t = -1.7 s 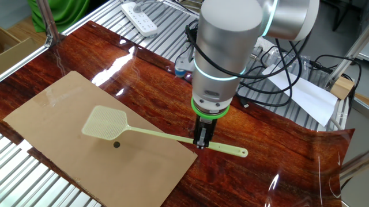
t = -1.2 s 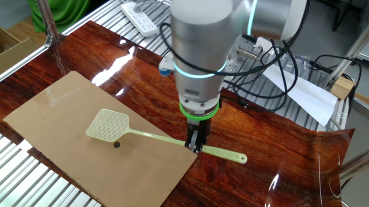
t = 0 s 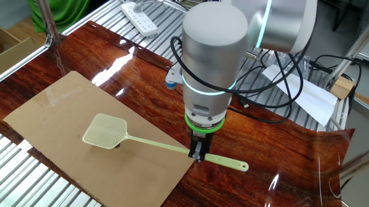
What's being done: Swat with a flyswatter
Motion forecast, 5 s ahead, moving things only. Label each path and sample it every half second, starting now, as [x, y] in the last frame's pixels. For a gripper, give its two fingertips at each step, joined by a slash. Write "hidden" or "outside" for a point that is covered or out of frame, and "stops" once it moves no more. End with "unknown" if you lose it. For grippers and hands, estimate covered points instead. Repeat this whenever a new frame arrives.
pale green flyswatter: [160, 144] [158, 148] [156, 153] [155, 156] [158, 155] [172, 158] [177, 157] [177, 155] [175, 156] [177, 158] [178, 162]
gripper: [201, 159]/[202, 155] [201, 158]/[201, 154] [201, 158]/[201, 154] [201, 158]/[201, 154] [204, 160]/[204, 156] [218, 168]/[219, 164] [221, 172]/[222, 168] [220, 174]/[221, 170] [216, 176]/[218, 172] [216, 178]/[217, 175] [215, 181]/[217, 177]

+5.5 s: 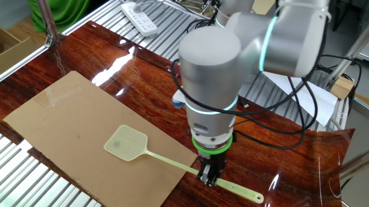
pale green flyswatter: [178, 164] [178, 165] [177, 165] [176, 165] [176, 165] [175, 165] [172, 165] [167, 165] [163, 167] [159, 169] [160, 172]
gripper: [214, 183]/[216, 179] [215, 185]/[217, 181] [215, 186]/[217, 182] [214, 185]/[216, 182] [214, 184]/[216, 180] [214, 181]/[216, 177] [215, 174]/[215, 170] [214, 166]/[214, 162] [208, 159]/[207, 155] [200, 154]/[198, 151] [193, 151]/[190, 148]

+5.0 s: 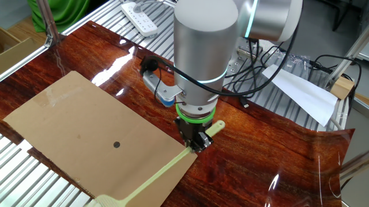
pale green flyswatter: [160, 172] [160, 175] [160, 178] [160, 180] [161, 182] [161, 184] stops
gripper: [193, 151]/[190, 148] [189, 149]/[185, 146] [187, 150]/[183, 147] [187, 151]/[183, 149] [186, 154]/[182, 152] [185, 157]/[181, 155] [184, 158]/[181, 156] [185, 159]/[180, 156] [185, 157]/[180, 154] [185, 151]/[185, 151] [189, 145]/[189, 145]

